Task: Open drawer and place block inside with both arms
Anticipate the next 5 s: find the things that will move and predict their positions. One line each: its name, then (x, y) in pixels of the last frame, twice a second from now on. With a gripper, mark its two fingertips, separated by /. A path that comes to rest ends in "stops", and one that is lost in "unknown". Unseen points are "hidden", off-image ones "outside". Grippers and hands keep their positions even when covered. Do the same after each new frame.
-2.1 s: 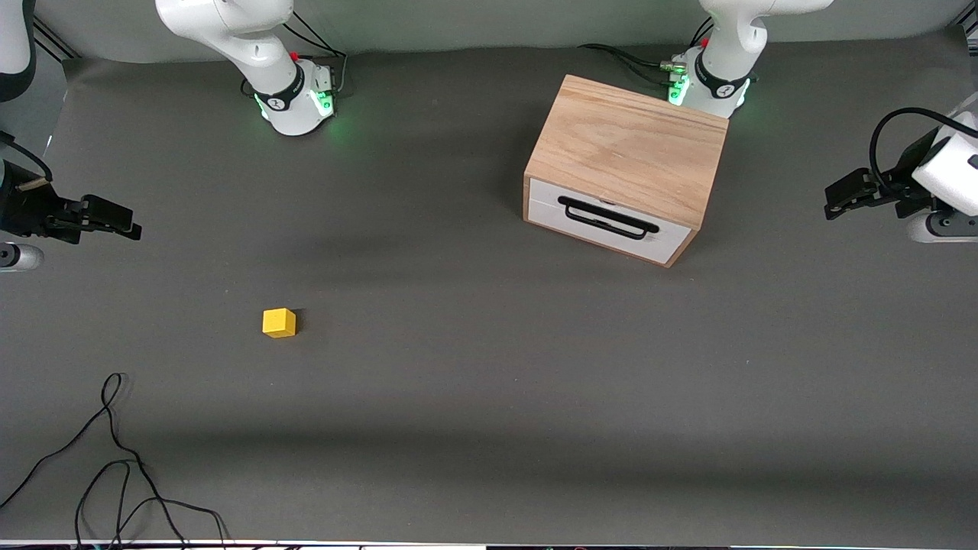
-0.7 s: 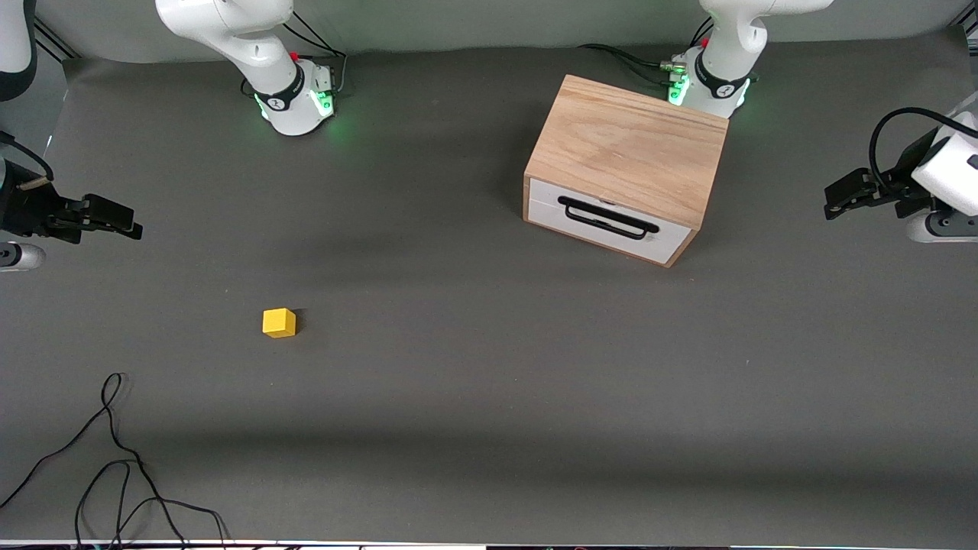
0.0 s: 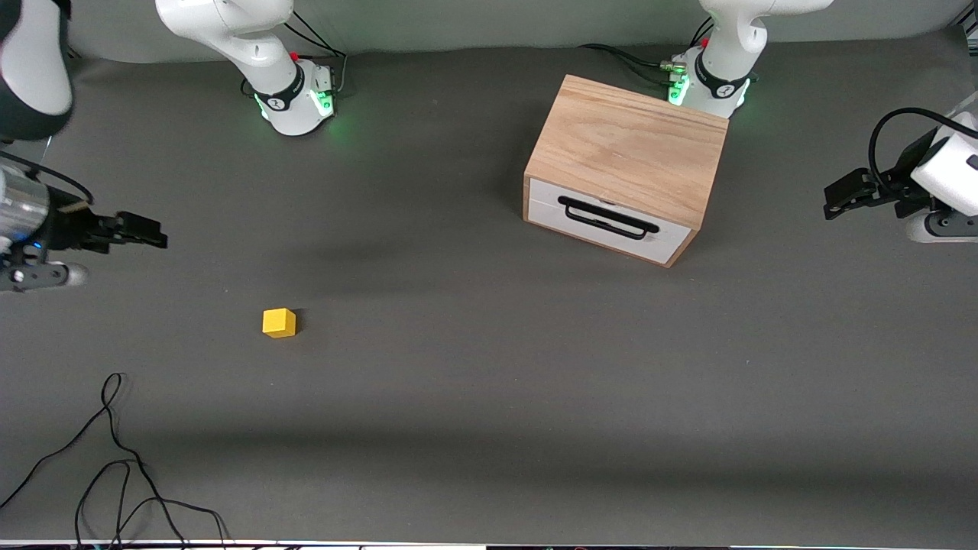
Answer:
yellow block: (280, 322) (280, 322) (280, 322) (280, 322) (280, 322) (280, 322) (280, 322) (280, 322) (275, 320) (244, 299) (186, 256)
robot's left gripper: (830, 213)/(896, 212) (805, 220)/(869, 217) (687, 231)/(742, 211) (594, 220)/(634, 183) (588, 225)/(615, 179) (594, 239)/(618, 194) (587, 258)/(609, 216) (588, 258)/(610, 218) (589, 259)/(610, 221) (588, 263)/(609, 226) (583, 273)/(604, 235)
robot's right gripper: (112, 249)/(165, 244) (158, 286)/(208, 281) (195, 317)/(240, 313) (224, 332)/(266, 329) (246, 335)/(286, 331) (251, 334)/(290, 331) (257, 329)/(295, 326) (262, 326)/(298, 324) (272, 330)/(294, 328) (238, 308)/(263, 305) (171, 258)/(199, 253)

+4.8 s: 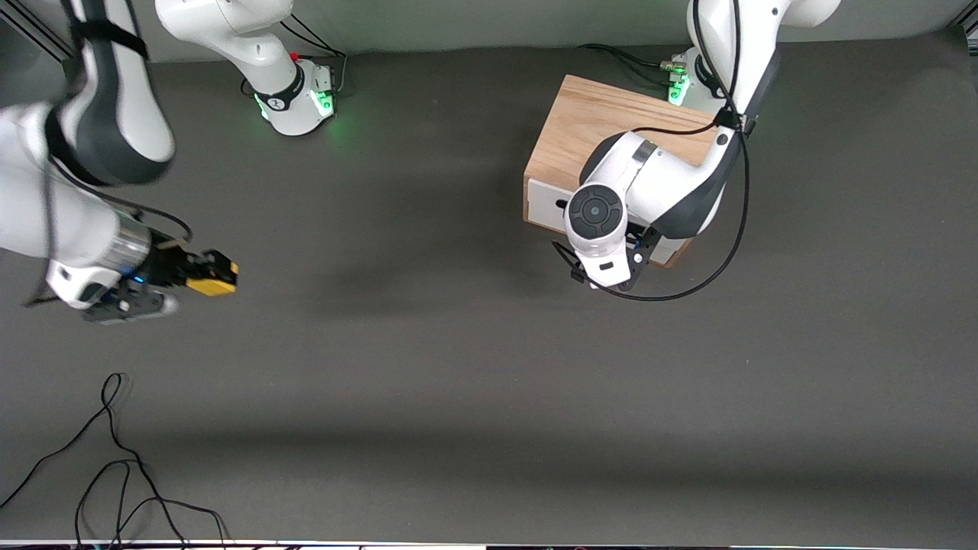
yellow block: (214, 277) (157, 236) (154, 235) (154, 236) (154, 237) (156, 237) (166, 237) (247, 235) (342, 233) (430, 231) (511, 230)
white-fronted wooden drawer with black handle: (623, 183) (618, 195) (612, 209) (606, 223) (598, 239) (593, 248) stops
robot's left gripper: (586, 267)/(607, 229) (579, 281)/(600, 243) (570, 302)/(591, 264) (564, 314)/(585, 276) (555, 332)/(577, 295) (550, 341)/(572, 303) (555, 337)/(578, 295) (650, 302)/(690, 261) (809, 229)/(868, 206) (837, 209)/(900, 196) (833, 217)/(897, 209)
robot's right gripper: (207, 285)/(234, 281) (147, 242)/(178, 237) (147, 243)/(177, 238) (147, 244)/(178, 239) (147, 245)/(178, 240) (148, 245)/(178, 240) (154, 245)/(184, 240) (226, 240)/(258, 239) (324, 237)/(356, 241) (433, 234)/(463, 239) (515, 237)/(542, 242)

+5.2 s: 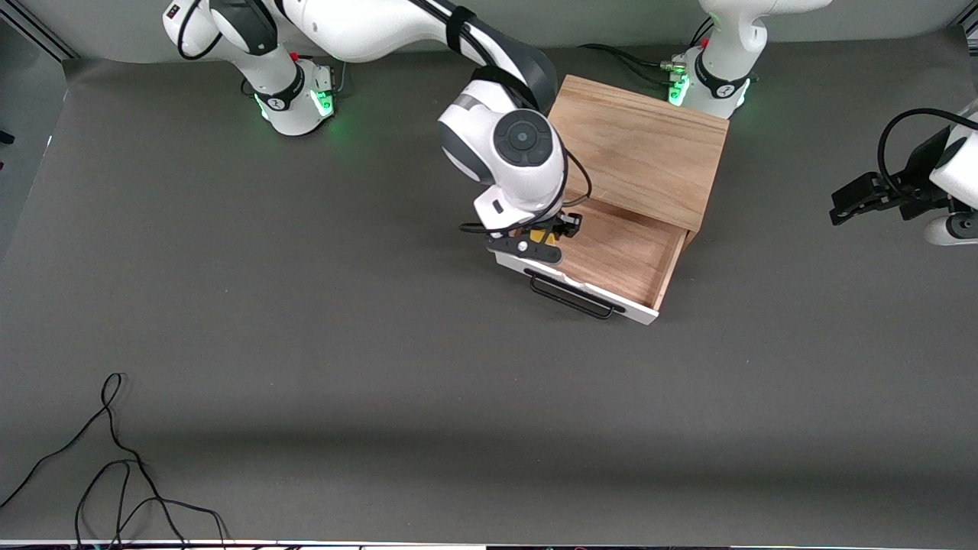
robot's right gripper: (528, 230)/(555, 236) (545, 228)/(568, 236) (543, 233)/(566, 242) (539, 235)/(572, 249) (492, 207)/(533, 223) (301, 187)/(359, 198) (108, 207)/(170, 205) (89, 250)/(147, 244) (93, 250)/(151, 244) (89, 254)/(143, 247) (81, 243)/(131, 235)

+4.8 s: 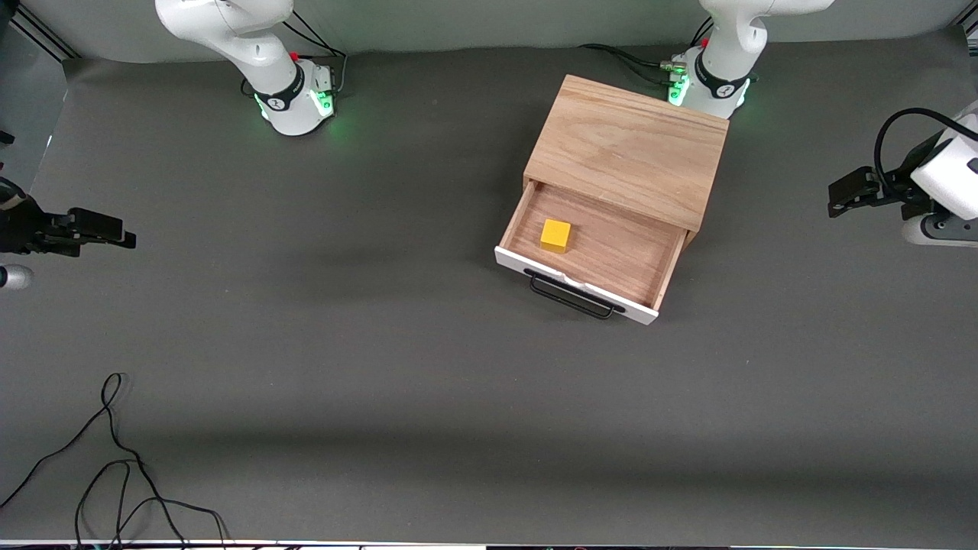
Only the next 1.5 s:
robot's right gripper: (82, 249)/(133, 242) (73, 234)/(130, 225) (67, 231)/(125, 222) (75, 237)/(133, 229)

